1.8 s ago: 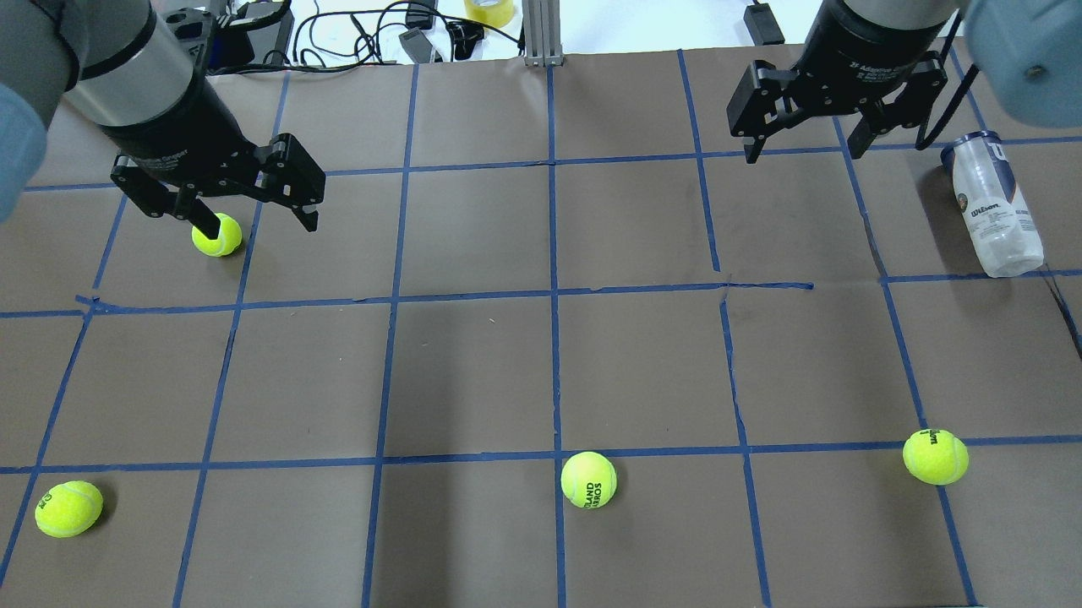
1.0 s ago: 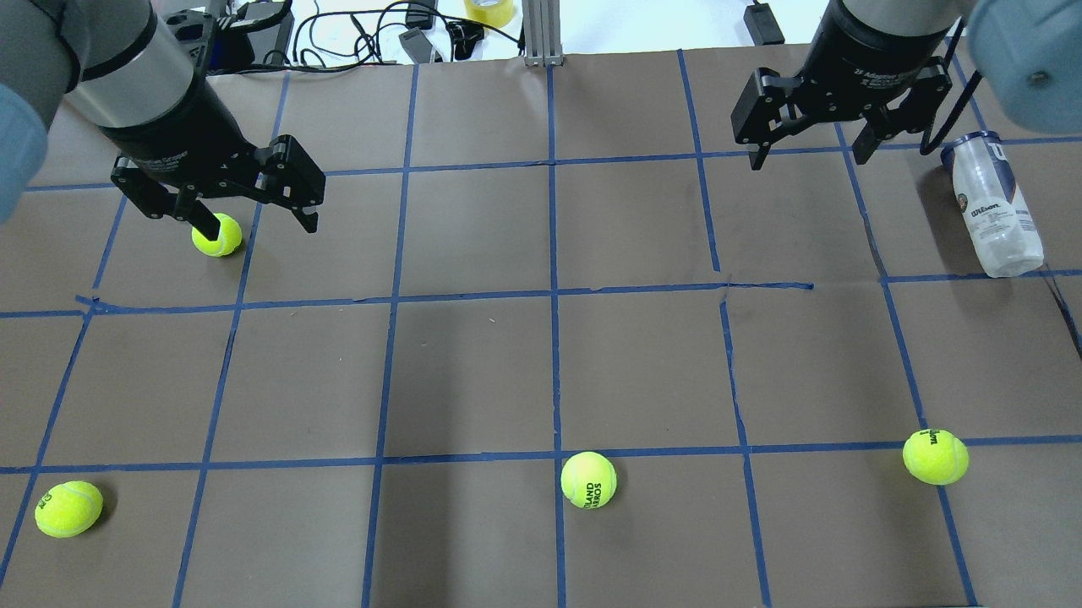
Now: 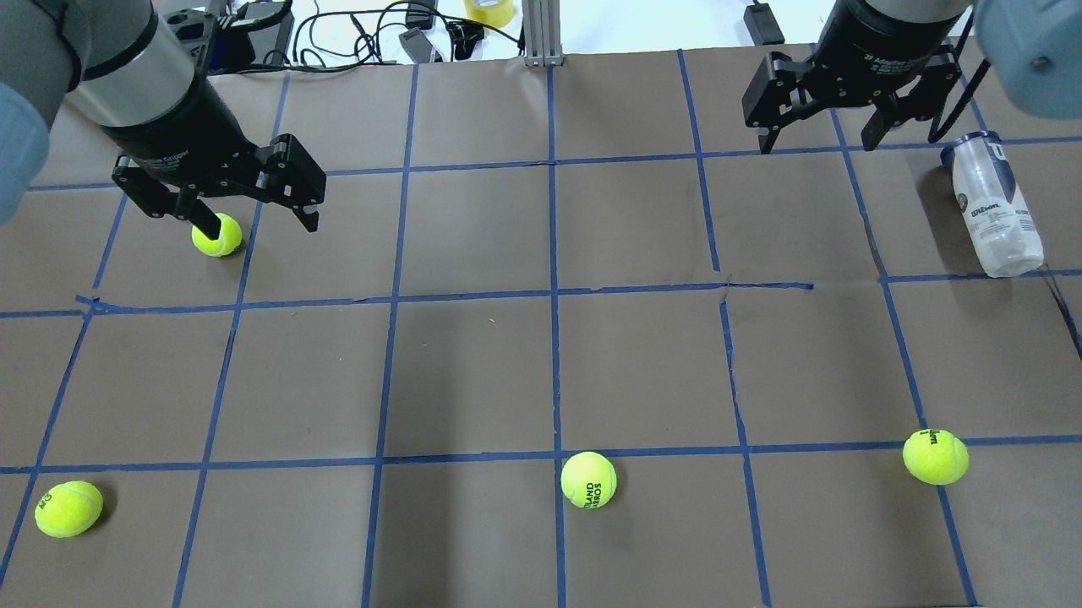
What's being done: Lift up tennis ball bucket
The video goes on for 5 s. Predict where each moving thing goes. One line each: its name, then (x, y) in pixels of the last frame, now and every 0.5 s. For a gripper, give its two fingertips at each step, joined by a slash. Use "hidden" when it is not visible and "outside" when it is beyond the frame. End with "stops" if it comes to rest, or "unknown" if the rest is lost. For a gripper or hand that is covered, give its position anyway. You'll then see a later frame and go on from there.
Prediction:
clear tennis ball can with white label: (992, 204) (992, 204) (992, 204) (992, 204) (992, 204) (992, 204) (992, 204) (990, 199) (986, 189) (900, 147) (772, 127)
robot's right gripper: (766, 146)/(861, 144) (822, 139)/(909, 144) (923, 158)/(1002, 163) (967, 173)/(1039, 173) (976, 191)/(1041, 187) (969, 206)/(1030, 202) (959, 215)/(1019, 212) (961, 219)/(1013, 214) (962, 208)/(1004, 202) (879, 167)/(919, 154) (746, 133)/(783, 110)

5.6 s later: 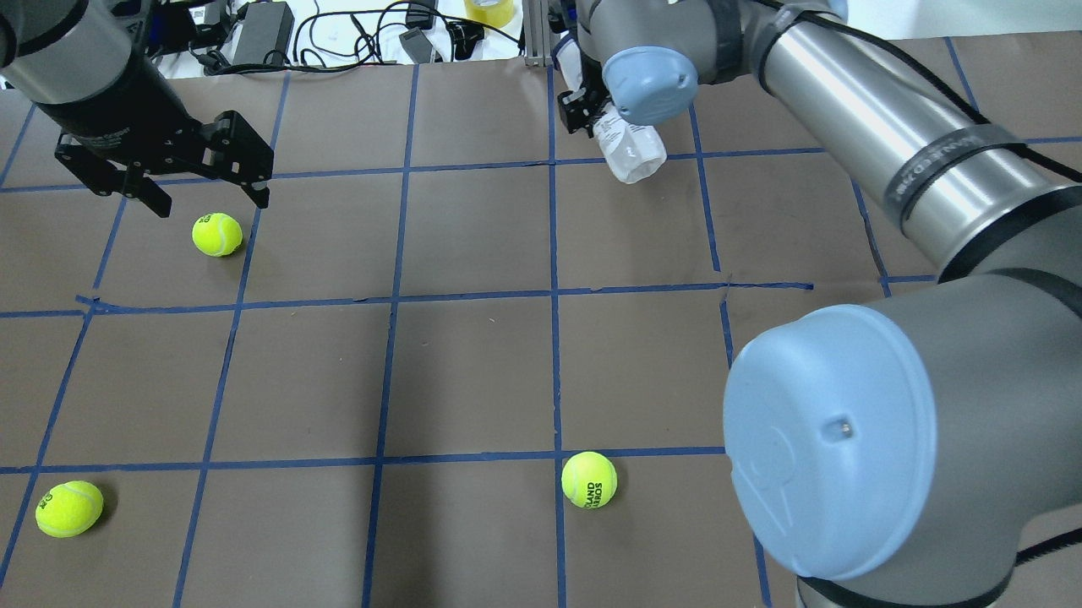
clear tennis ball can with white label: (609, 111) (518, 151) (485, 189) (488, 184) (475, 187) (468, 196) (479, 197) stops
robot's left gripper: (171, 210)/(261, 201) (126, 203)/(215, 200) (111, 201)/(199, 201) (112, 201)/(200, 201) (111, 202)/(199, 202) (112, 202)/(200, 202) (115, 204)/(203, 204) (117, 206)/(204, 206) (117, 207)/(205, 207) (146, 204)/(228, 198) (236, 183)/(299, 170)
robot's right gripper: (588, 133)/(629, 113) (496, 166)/(540, 154) (471, 202)/(514, 193) (487, 199)/(522, 175) (473, 211)/(490, 172) (473, 221)/(474, 182) (491, 220)/(487, 180) (499, 224)/(494, 172) (488, 202)/(484, 147) (528, 131)/(540, 67) (656, 69)/(699, 6)

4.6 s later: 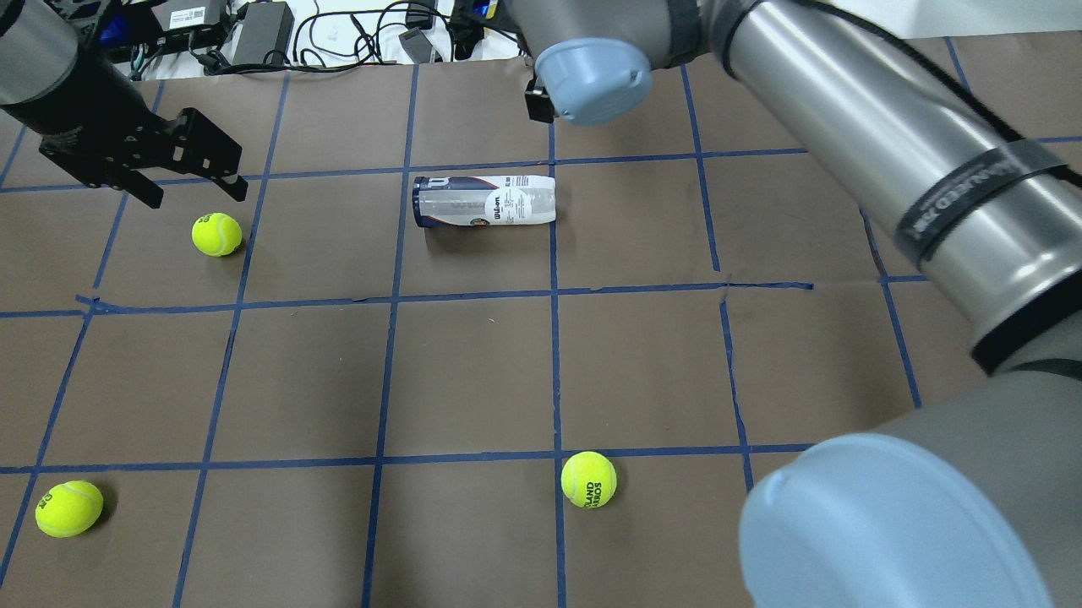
clear tennis ball can with white label: (484, 201) (484, 201) (484, 201) (484, 201) (484, 201) (488, 201) (499, 197) (474, 180) (449, 162) (426, 165) (427, 182)
robot's left gripper: (162, 201)/(240, 194) (264, 182)/(321, 167) (341, 181)/(383, 159) (381, 188)/(413, 161) (407, 202)/(438, 174) (426, 206)/(455, 177) (448, 203)/(466, 184) (440, 188)/(445, 184) (417, 138)/(418, 137) (412, 135)/(412, 135) (428, 154)/(428, 154)
robot's right gripper: (551, 113)/(569, 48) (685, 65)/(736, 4) (752, 90)/(824, 37) (783, 106)/(870, 65) (778, 114)/(876, 94) (744, 130)/(840, 125) (725, 125)/(820, 128) stops

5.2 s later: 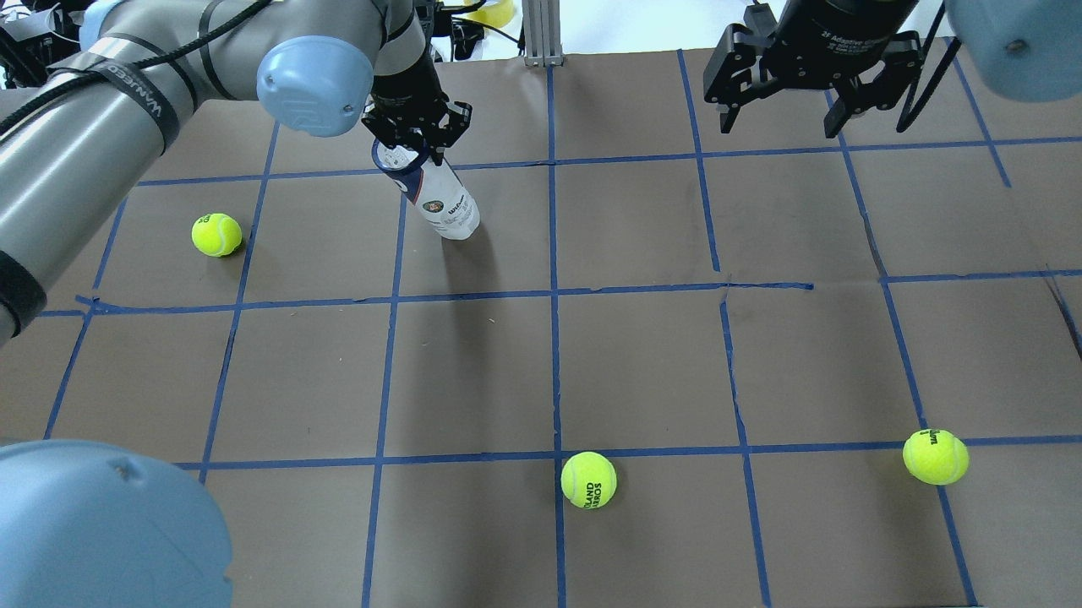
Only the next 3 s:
robot's left gripper: (433, 159)/(433, 159) (451, 167)/(451, 168) (441, 164)/(478, 166) (405, 134)/(476, 137) (334, 130)/(415, 125) (238, 163)/(322, 158) (208, 187)/(295, 185)

